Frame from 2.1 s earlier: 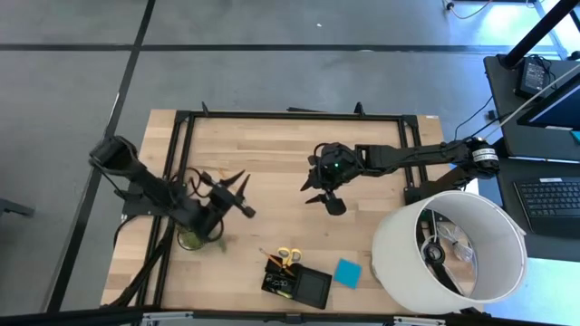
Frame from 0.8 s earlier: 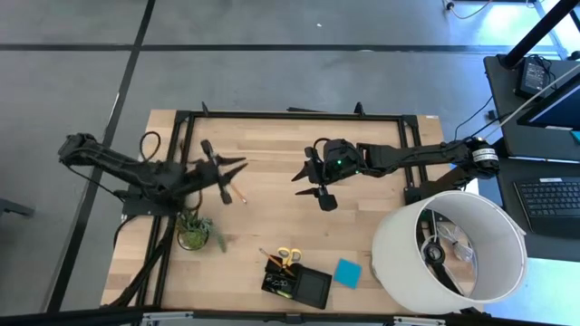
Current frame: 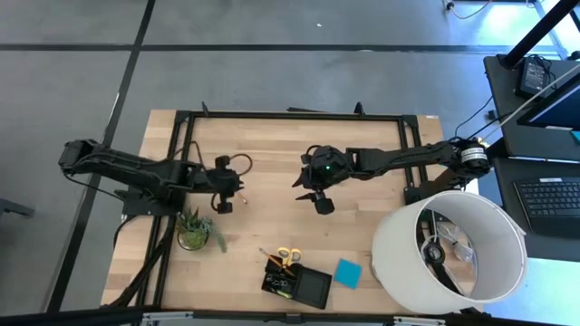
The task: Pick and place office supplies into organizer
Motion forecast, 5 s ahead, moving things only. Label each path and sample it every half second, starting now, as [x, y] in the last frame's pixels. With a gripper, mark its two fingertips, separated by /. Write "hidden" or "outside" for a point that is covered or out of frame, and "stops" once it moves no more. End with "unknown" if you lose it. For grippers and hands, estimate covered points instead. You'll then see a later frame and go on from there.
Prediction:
orange pencil: [233, 187] hidden hidden hidden hidden hidden hidden hidden hidden hidden [257, 228]
robot's left gripper: [243, 184]/[243, 187] [243, 193]/[241, 200] [244, 195]/[242, 202] [247, 197]/[244, 203] [246, 200]/[243, 205] [245, 199]/[244, 201] [249, 198]/[249, 199] [256, 193]/[256, 194] [255, 173]/[255, 173] [240, 187]/[240, 187] [239, 224]/[239, 225]
robot's right gripper: [296, 199]/[293, 187] [296, 188]/[294, 176] [295, 187]/[294, 176] [293, 186]/[292, 175] [293, 186]/[291, 175] [294, 187]/[292, 175] stops

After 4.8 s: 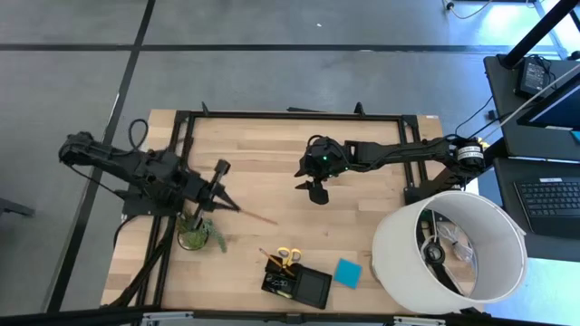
orange pencil: [256, 216] [259, 246] [266, 261] [275, 265] stops
robot's left gripper: [240, 208]/[240, 208] [236, 243]/[236, 243] [254, 259]/[254, 259] [267, 261]/[267, 261] [272, 264]/[272, 264] [270, 263]/[270, 263] [263, 237]/[263, 237] [259, 193]/[259, 194] [257, 184]/[257, 184] stops
robot's right gripper: [296, 188]/[295, 177] [296, 188]/[296, 177] [296, 188]/[296, 177] [296, 188]/[296, 177] [296, 188]/[296, 177] [296, 188]/[296, 178] [297, 188]/[297, 178] [311, 203]/[309, 194] [324, 217]/[323, 207] [328, 220]/[320, 211] [339, 239]/[330, 231]

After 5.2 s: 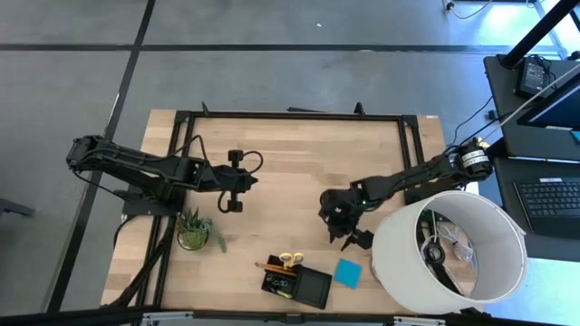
blue sticky note pad: [347, 273] [347, 273] [348, 273] [349, 273] [343, 265] [325, 235] [316, 203] [311, 185] stops
lamp with white shade: [449, 253] [449, 253] [454, 258] [459, 264] [447, 254] stops
robot's left gripper: [257, 180]/[257, 180] [257, 180]/[257, 180] [257, 180]/[257, 180] [257, 180]/[257, 180] [257, 180]/[257, 180] [257, 180]/[257, 180] [260, 179]/[260, 180] [278, 173]/[277, 174] [292, 180]/[290, 186] [296, 183]/[295, 189] [305, 182]/[303, 188]
robot's right gripper: [341, 250]/[331, 242] [344, 263]/[333, 256] [349, 275]/[338, 268] [349, 271]/[339, 264] [343, 261]/[333, 254] [327, 235]/[320, 226] [314, 201]/[312, 191] [311, 180]/[314, 172] [310, 177]/[314, 169] stops

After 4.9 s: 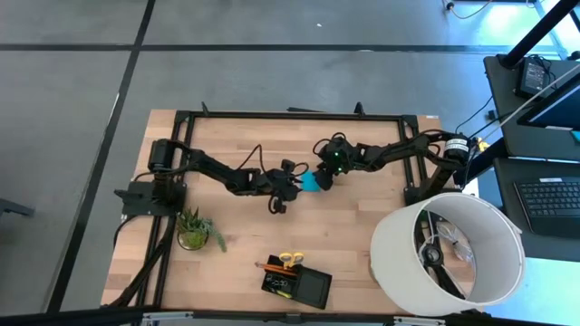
robot's left gripper: [303, 183]/[302, 189] [301, 180]/[300, 189] [305, 190]/[303, 202] [306, 190]/[304, 201] [301, 185]/[300, 196] [300, 177]/[300, 188] [299, 174]/[300, 185] [299, 178]/[300, 189] [300, 177]/[301, 188] [303, 182]/[303, 193] [306, 180]/[306, 191]
robot's right gripper: [313, 174]/[317, 167] [313, 174]/[318, 167] [313, 174]/[318, 168] [313, 174]/[318, 168] [313, 174]/[318, 168] [312, 175]/[317, 169] [310, 182]/[315, 175] [311, 182]/[316, 176] [310, 186]/[315, 180] [307, 185]/[311, 179] [306, 189]/[310, 183]

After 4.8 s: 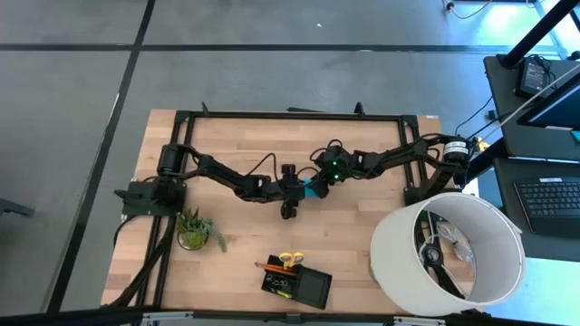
blue sticky note pad: [310, 187] [309, 191] [309, 192] [309, 192] [309, 193] [310, 195] [311, 196] [311, 195] [311, 192] [308, 202] [304, 222]
robot's left gripper: [305, 182]/[305, 193] [305, 181]/[305, 192] [304, 184]/[303, 190] [300, 186]/[300, 190] [300, 188]/[300, 190] [303, 191]/[303, 194] [305, 192]/[304, 196] [305, 193]/[305, 194] [304, 190]/[304, 190] [296, 189]/[296, 189] [289, 219]/[289, 219]

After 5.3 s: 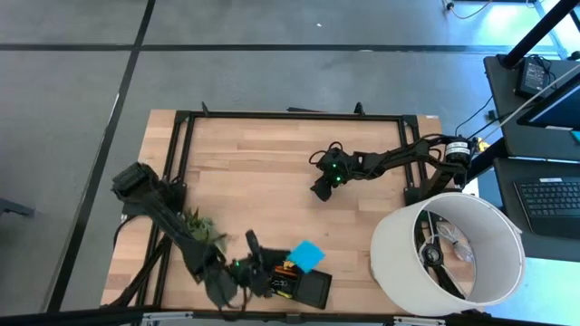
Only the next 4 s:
blue sticky note pad: [305, 256] [320, 295] [320, 298] [319, 299] [317, 301] [316, 296] [314, 291] stops
robot's left gripper: [290, 250]/[290, 250] [304, 289]/[304, 290] [307, 298]/[307, 298] [305, 298]/[305, 298] [303, 299]/[303, 299] [303, 291]/[303, 291] stops
robot's right gripper: [312, 190]/[316, 184] [310, 192]/[315, 186] [310, 198]/[315, 192] [310, 203]/[314, 196] stops

